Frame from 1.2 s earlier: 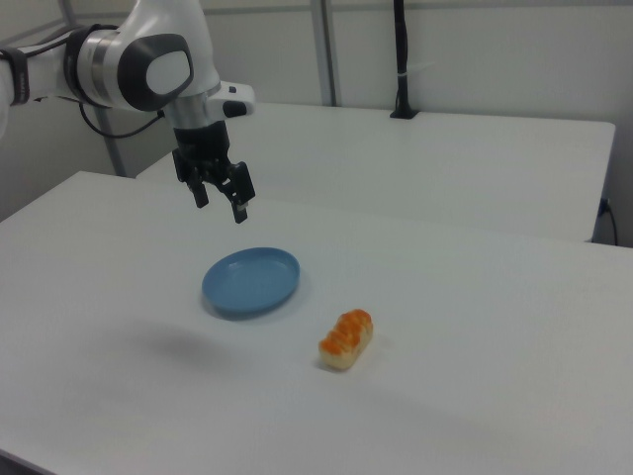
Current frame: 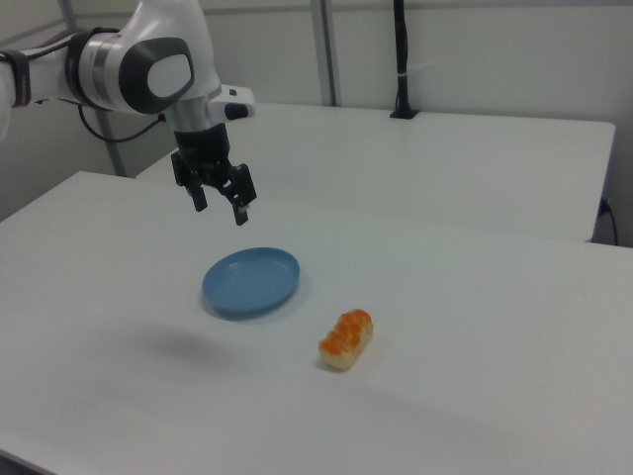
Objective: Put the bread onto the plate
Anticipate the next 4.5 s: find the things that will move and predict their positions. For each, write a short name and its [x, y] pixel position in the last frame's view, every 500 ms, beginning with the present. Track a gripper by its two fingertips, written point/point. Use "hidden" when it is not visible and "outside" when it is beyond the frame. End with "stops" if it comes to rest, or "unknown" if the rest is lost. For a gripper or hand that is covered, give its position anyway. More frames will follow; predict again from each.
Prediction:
orange-topped bread roll: [346, 339] [346, 339] [346, 339] [346, 339] [346, 339] [321, 309] [273, 253] [263, 258] [256, 268] [250, 275]
black robot gripper: [201, 209]/[242, 223] [231, 220]/[276, 234] [266, 257]/[312, 270] [304, 303]/[349, 315] [325, 332]/[360, 343] [304, 311]/[329, 320] [256, 254]/[278, 262] [239, 235]/[267, 245] [225, 220]/[259, 232] [215, 208]/[253, 222]

